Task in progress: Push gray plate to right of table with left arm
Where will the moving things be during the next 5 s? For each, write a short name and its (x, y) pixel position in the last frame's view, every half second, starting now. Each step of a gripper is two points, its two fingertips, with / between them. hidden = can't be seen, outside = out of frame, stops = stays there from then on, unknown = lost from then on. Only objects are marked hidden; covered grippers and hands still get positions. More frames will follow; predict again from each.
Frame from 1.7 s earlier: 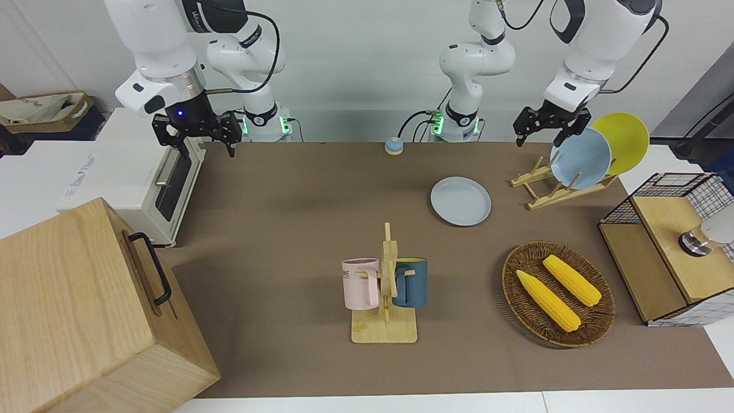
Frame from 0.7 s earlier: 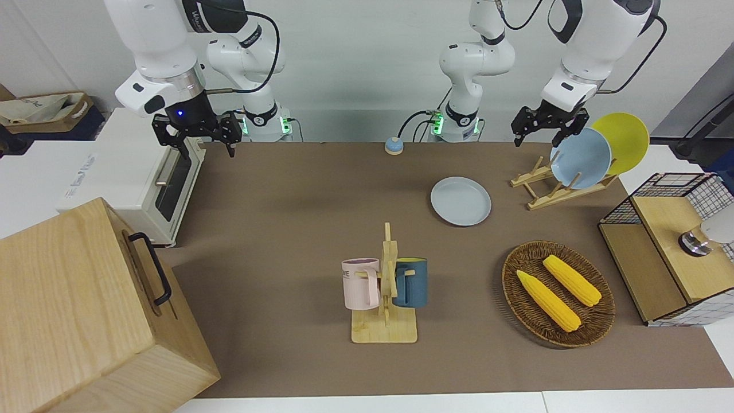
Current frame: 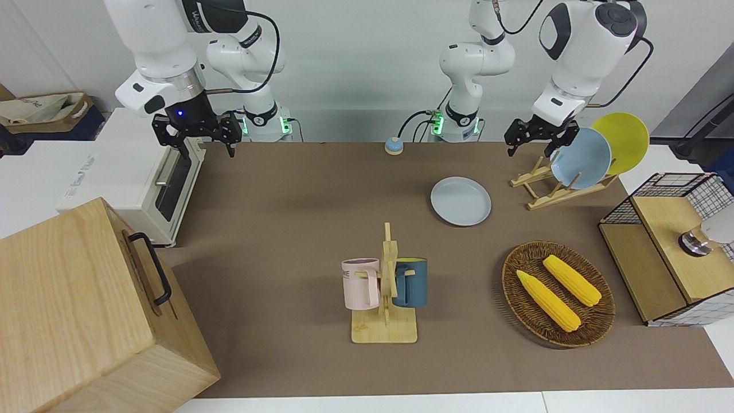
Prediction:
right gripper: (510, 156)/(547, 157) (504, 160)/(541, 160) (497, 167)/(532, 166) (493, 171)/(526, 170) (489, 175)/(520, 173) (484, 181)/(514, 180) (478, 188)/(507, 186) (475, 193)/(502, 190) (474, 195)/(499, 193) (474, 198)/(496, 196) (482, 200)/(486, 197)

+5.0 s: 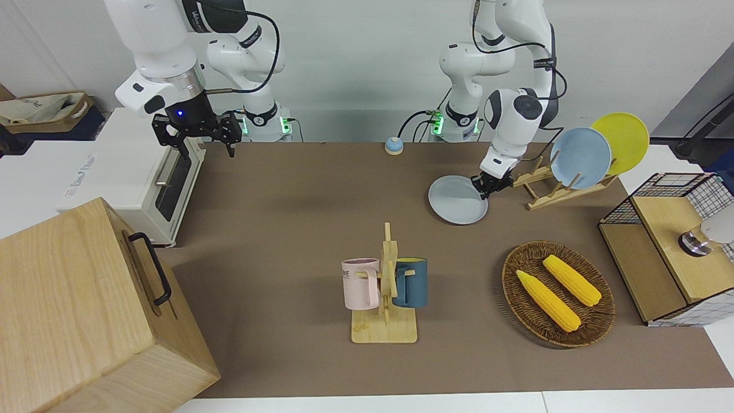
gray plate: (458, 200) (457, 200) (438, 201) (418, 202) (396, 202) (374, 203) (350, 202) (326, 204) (307, 204) (299, 204) (297, 204)
right gripper: (482, 200)/(486, 197) (481, 200)/(485, 198) (462, 200)/(467, 199) (442, 201)/(447, 199) (421, 201)/(425, 200) (399, 201)/(402, 199) (375, 200)/(379, 198) (352, 200)/(355, 198) (332, 199)/(336, 198) (324, 199)/(328, 198) (317, 200)/(333, 197)

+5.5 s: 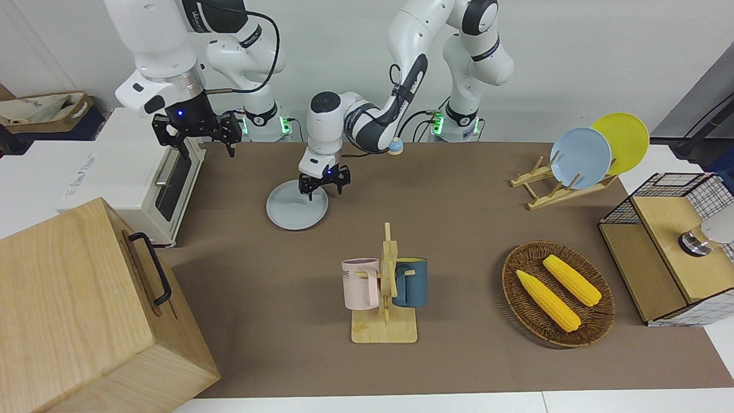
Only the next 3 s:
right gripper: (311, 200)/(341, 194) (328, 203)/(359, 197) (369, 196)/(402, 191) (412, 187)/(447, 185) (450, 179)/(486, 178) (487, 171)/(524, 171) (509, 166)/(546, 166)

